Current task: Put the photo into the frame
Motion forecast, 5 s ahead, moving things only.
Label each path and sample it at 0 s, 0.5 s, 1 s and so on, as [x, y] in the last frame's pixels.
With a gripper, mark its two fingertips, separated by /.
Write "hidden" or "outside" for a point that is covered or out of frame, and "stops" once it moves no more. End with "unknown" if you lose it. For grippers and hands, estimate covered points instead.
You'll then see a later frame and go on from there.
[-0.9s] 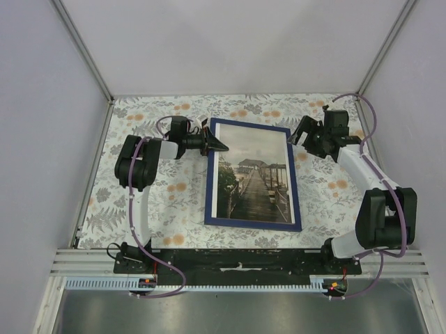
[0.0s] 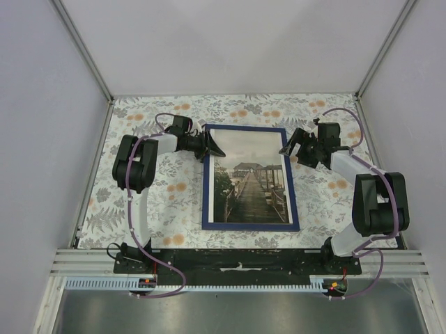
blue picture frame with pier photo: [248, 177] [245, 176] [243, 175] [241, 175] [237, 174] [232, 173] stops
robot's left gripper: [219, 160]/[224, 156] [215, 160]/[221, 155] [212, 159]/[219, 154] [209, 158]/[216, 153] [204, 157]/[214, 152] [196, 157]/[207, 152] [192, 154]/[203, 147] [186, 153]/[198, 146] [191, 151]/[204, 144] [182, 148]/[198, 141] [192, 147]/[214, 147]
robot's right gripper: [281, 152]/[297, 160] [281, 153]/[297, 161] [280, 152]/[296, 161] [279, 154]/[295, 162] [278, 156]/[294, 164] [277, 156]/[293, 164] [277, 156]/[292, 164] [276, 156]/[291, 163] [269, 159]/[284, 166] [271, 158]/[288, 165] [270, 141]/[289, 145]

